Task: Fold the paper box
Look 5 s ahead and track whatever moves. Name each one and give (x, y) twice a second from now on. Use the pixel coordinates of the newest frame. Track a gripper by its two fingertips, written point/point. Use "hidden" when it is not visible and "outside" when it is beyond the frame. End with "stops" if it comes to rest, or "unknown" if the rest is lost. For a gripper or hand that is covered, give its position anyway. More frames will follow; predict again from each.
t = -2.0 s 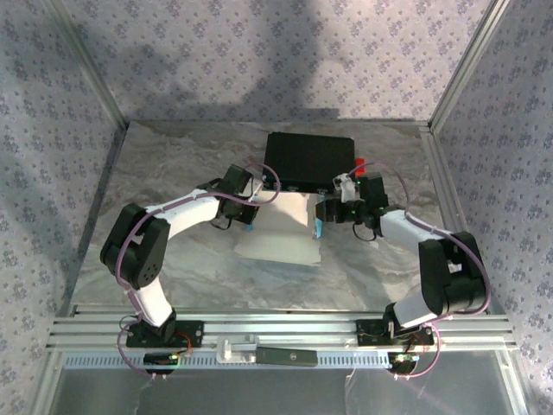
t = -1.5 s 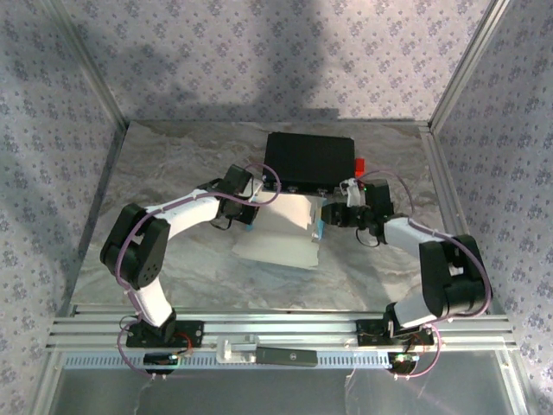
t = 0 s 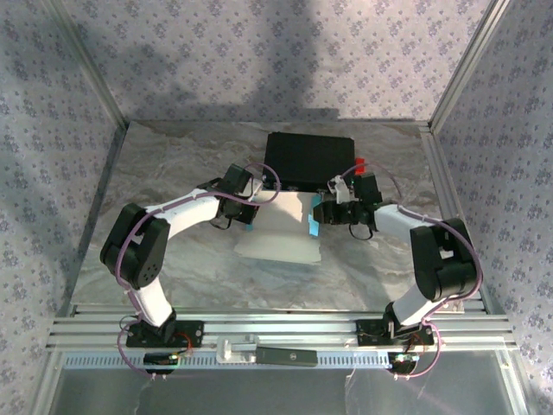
robot's right gripper: (312, 214)/(320, 214) (307, 213)/(314, 212) (309, 210)/(310, 210) (315, 215)/(316, 215) (313, 217)/(314, 217) (309, 213)/(309, 213) (307, 208)/(308, 208) (303, 208)/(306, 207) (302, 203)/(303, 203) (304, 206)/(308, 205) (302, 212)/(310, 210)

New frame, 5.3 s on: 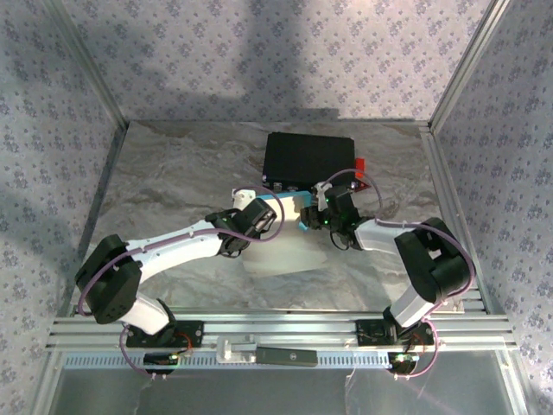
blue and white paper box: (282, 233) (280, 238) (284, 227) (284, 225) (284, 225) (283, 222) stops
robot's right gripper: (303, 213)/(312, 211) (305, 221)/(318, 219) (305, 229)/(319, 227) (305, 219)/(316, 218) (301, 214)/(310, 213) (300, 210)/(305, 209) (303, 207)/(303, 207) (301, 209)/(309, 208) (303, 207)/(303, 207) (306, 210)/(310, 209) (310, 205)/(319, 203)

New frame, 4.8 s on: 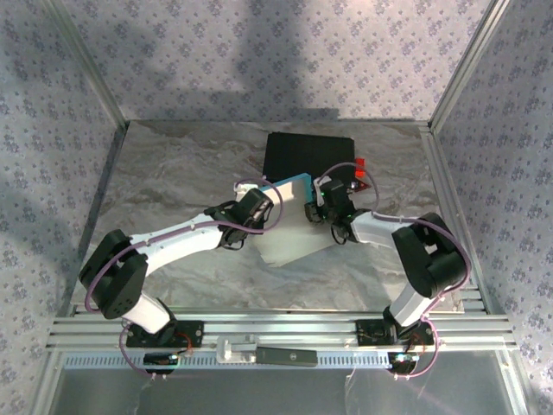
robot's right gripper: (309, 207)/(317, 205) (309, 206)/(320, 203) (310, 195)/(314, 194) (311, 199)/(311, 199) (309, 192)/(322, 189) (309, 197)/(318, 196) (308, 193)/(316, 192) (311, 192)/(312, 192) (312, 192)/(313, 192) (309, 214)/(324, 210) (307, 220)/(317, 219)

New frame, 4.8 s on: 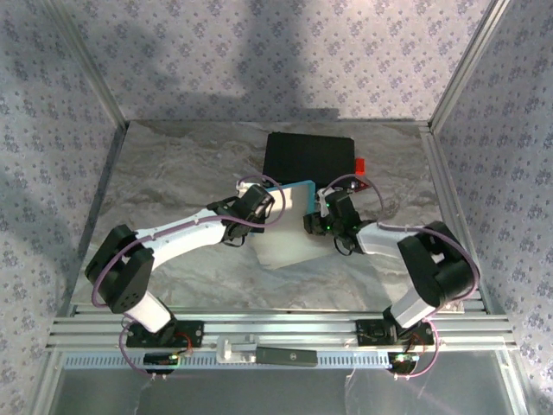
robot's left gripper: (251, 217)/(251, 217) (251, 216)/(251, 216) (251, 214)/(251, 214) (251, 212)/(251, 212) (247, 209)/(248, 209) (246, 206)/(257, 208) (248, 194)/(263, 196) (251, 203)/(260, 205) (255, 201)/(255, 201) (250, 204)/(259, 206) (244, 204)/(256, 207)
robot's right gripper: (307, 219)/(319, 217) (311, 215)/(311, 215) (307, 212)/(321, 209) (308, 205)/(321, 204) (311, 213)/(311, 213) (316, 222)/(316, 222) stops

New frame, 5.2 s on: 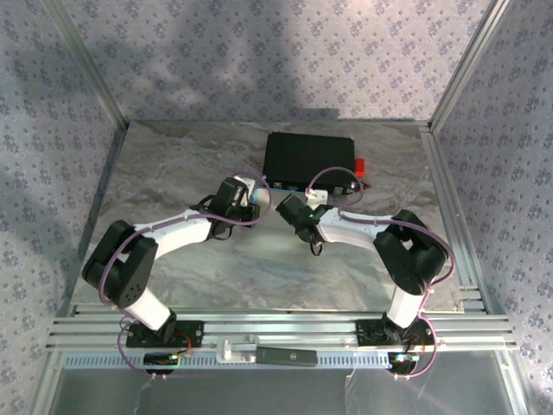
robot's left gripper: (246, 207)/(255, 210) (253, 203)/(256, 204) (250, 204)/(257, 206) (253, 207)/(253, 207) (252, 202)/(252, 202) (249, 201)/(252, 202) (237, 202)/(254, 203) (245, 201)/(255, 203) (250, 200)/(250, 200) (236, 198)/(253, 200) (227, 211)/(243, 205)

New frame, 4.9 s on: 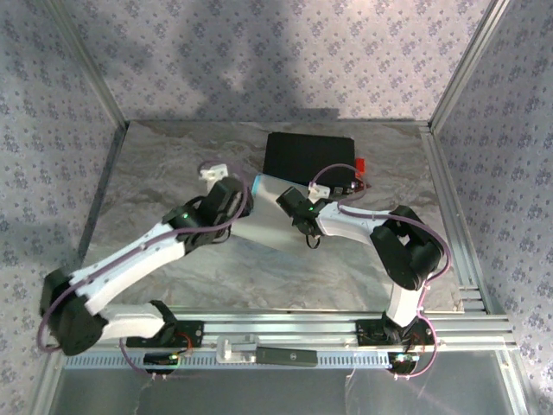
blue and white paper box: (276, 215) (277, 214) (278, 213) (276, 207) (282, 191) (287, 202) (279, 215) (272, 221) (275, 224) stops
robot's left gripper: (228, 198)/(245, 193) (239, 247)/(255, 236) (254, 240)/(258, 237) (241, 224)/(241, 224) (243, 193)/(243, 193) (259, 193)/(259, 193) (258, 192)/(258, 192) (266, 184)/(267, 191) (241, 168)/(254, 183) (220, 206)/(234, 210) (227, 202)/(237, 206)
robot's right gripper: (313, 217)/(313, 217) (313, 218)/(313, 218) (313, 219)/(313, 219) (300, 213)/(319, 220) (320, 200)/(335, 207) (312, 221)/(331, 244) (337, 194)/(350, 215) (319, 212)/(336, 218) (318, 212)/(336, 211) (309, 207)/(324, 203) (306, 204)/(316, 200)

